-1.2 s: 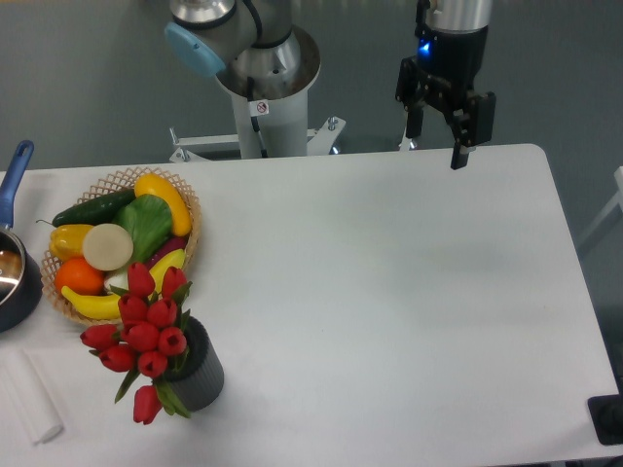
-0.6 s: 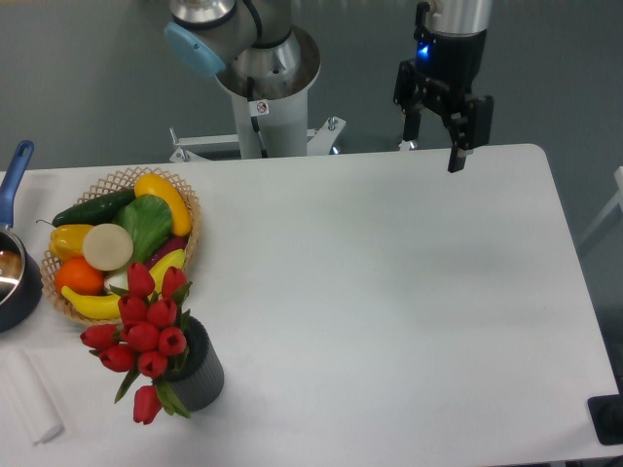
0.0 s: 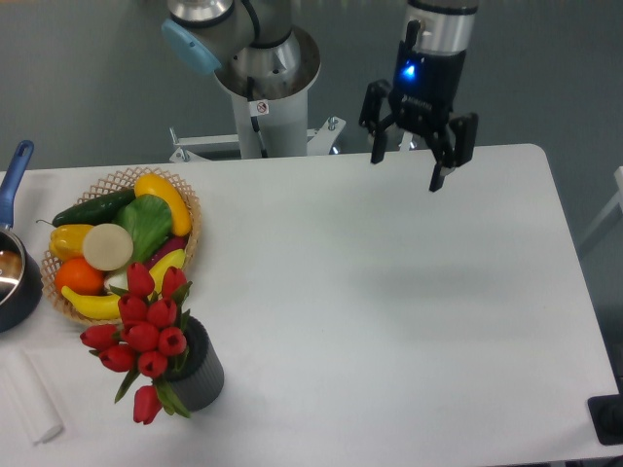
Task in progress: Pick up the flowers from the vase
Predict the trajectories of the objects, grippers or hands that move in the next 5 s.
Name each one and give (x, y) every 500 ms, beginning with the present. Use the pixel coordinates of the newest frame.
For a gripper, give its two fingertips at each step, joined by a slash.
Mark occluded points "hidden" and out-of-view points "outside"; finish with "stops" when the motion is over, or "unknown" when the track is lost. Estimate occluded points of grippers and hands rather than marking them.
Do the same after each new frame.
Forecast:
red tulip bouquet: (145, 343) (145, 343) (145, 343) (145, 343) (145, 343) (145, 343) (145, 343) (145, 343) (146, 355) (148, 359) (141, 349)
gripper: (433, 186)/(378, 162) (381, 246)/(325, 222) (341, 279)/(288, 252) (267, 313)/(220, 271) (237, 332)/(196, 284) (220, 346)/(182, 296) (201, 368)/(166, 314) (189, 380)/(156, 326) (179, 374)/(158, 339) (172, 367)/(160, 347) (163, 358)/(152, 339)

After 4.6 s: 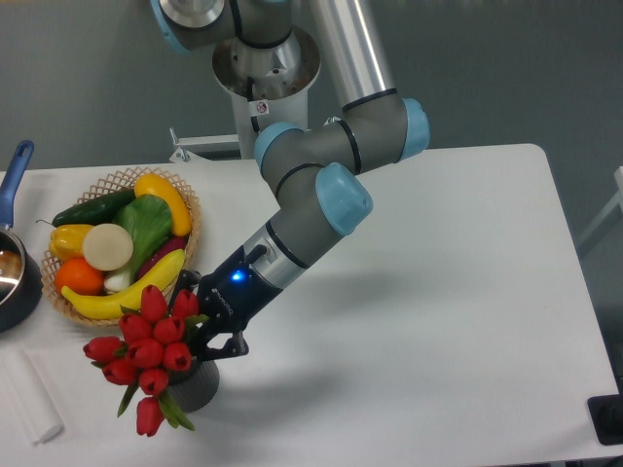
red tulip bouquet: (149, 359) (138, 346) (130, 335) (122, 324) (117, 307) (128, 291) (305, 272) (433, 257) (458, 253) stops
gripper: (171, 365)/(160, 347) (161, 354)/(149, 335) (152, 342)/(138, 321) (146, 337)/(129, 315) (143, 321)/(124, 298) (137, 311)/(115, 288) (303, 303)/(275, 285) (445, 278)/(415, 263) stops

